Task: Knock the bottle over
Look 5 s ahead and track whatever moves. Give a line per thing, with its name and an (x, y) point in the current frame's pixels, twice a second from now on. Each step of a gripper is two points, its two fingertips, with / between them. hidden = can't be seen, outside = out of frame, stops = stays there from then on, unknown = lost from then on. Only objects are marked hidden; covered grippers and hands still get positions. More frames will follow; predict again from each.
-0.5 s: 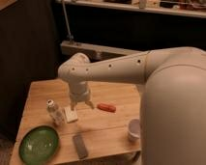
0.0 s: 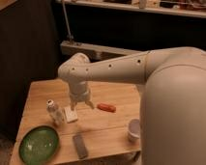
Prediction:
robot's right gripper: (73, 109)/(93, 107) (73, 109)/(93, 107) (73, 109)/(93, 107) (73, 109)/(93, 107) (73, 109)/(93, 107) (74, 108)/(94, 106) (75, 107)/(95, 105) (78, 106)/(97, 103) (79, 105)/(99, 103) (81, 105)/(100, 103) (86, 106)/(105, 104)

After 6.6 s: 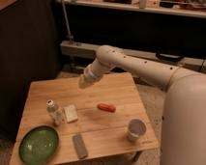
robot's right gripper: (80, 86)/(83, 87) (71, 86)/(72, 86) (59, 87)/(60, 87) (52, 89)/(53, 89) (48, 91)/(50, 91) (50, 92)/(51, 92) (51, 93)/(52, 94) (53, 94)/(54, 94) (54, 95)/(55, 95) (54, 96)/(55, 96) (46, 96)/(55, 97)

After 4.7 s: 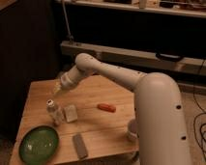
robot's right gripper: (52, 96)/(56, 96) (42, 96)/(56, 97) (35, 103)/(50, 103) (45, 99)/(49, 99) (44, 103)/(45, 103) (47, 102)/(48, 102) (46, 104)/(47, 104) stops

